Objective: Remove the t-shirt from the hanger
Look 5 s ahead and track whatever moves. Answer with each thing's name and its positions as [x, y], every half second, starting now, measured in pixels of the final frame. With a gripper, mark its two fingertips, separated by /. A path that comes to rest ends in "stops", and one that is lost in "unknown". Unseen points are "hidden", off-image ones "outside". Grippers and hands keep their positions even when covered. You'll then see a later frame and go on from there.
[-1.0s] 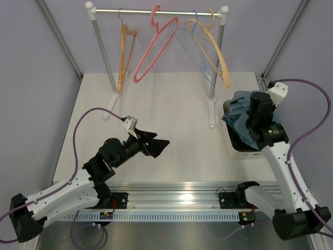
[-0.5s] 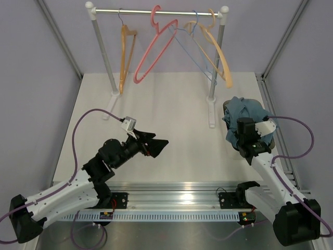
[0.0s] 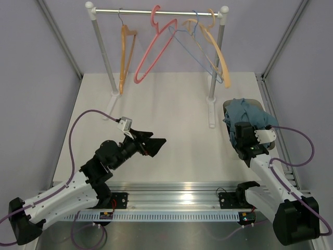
robot's left gripper: [153, 133]/[165, 139] [151, 134]/[163, 140] [151, 134]/[163, 140] [151, 135]/[163, 140] [150, 135]/[163, 140] [151, 135]/[164, 140] [149, 134]/[161, 139] stops
robot's right gripper: [242, 132]/[245, 138] [244, 121]/[253, 134] [256, 114]/[264, 121] [277, 107]/[282, 117] [263, 117]/[266, 124] [255, 119]/[258, 127] [262, 104]/[270, 115] [245, 101]/[254, 107] [237, 112]/[243, 121] [243, 110]/[249, 121] [242, 107]/[251, 120]

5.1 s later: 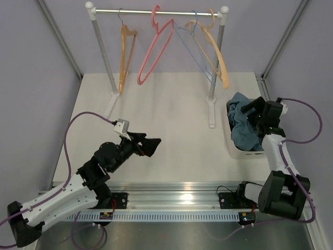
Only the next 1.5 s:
robot's left gripper: [146, 134]/[160, 139] [146, 130]/[160, 135] [147, 130]/[162, 138] [153, 130]/[165, 143]
robot's right gripper: [243, 108]/[253, 121] [249, 103]/[263, 114] [229, 119]/[245, 120] [221, 132]/[236, 130]

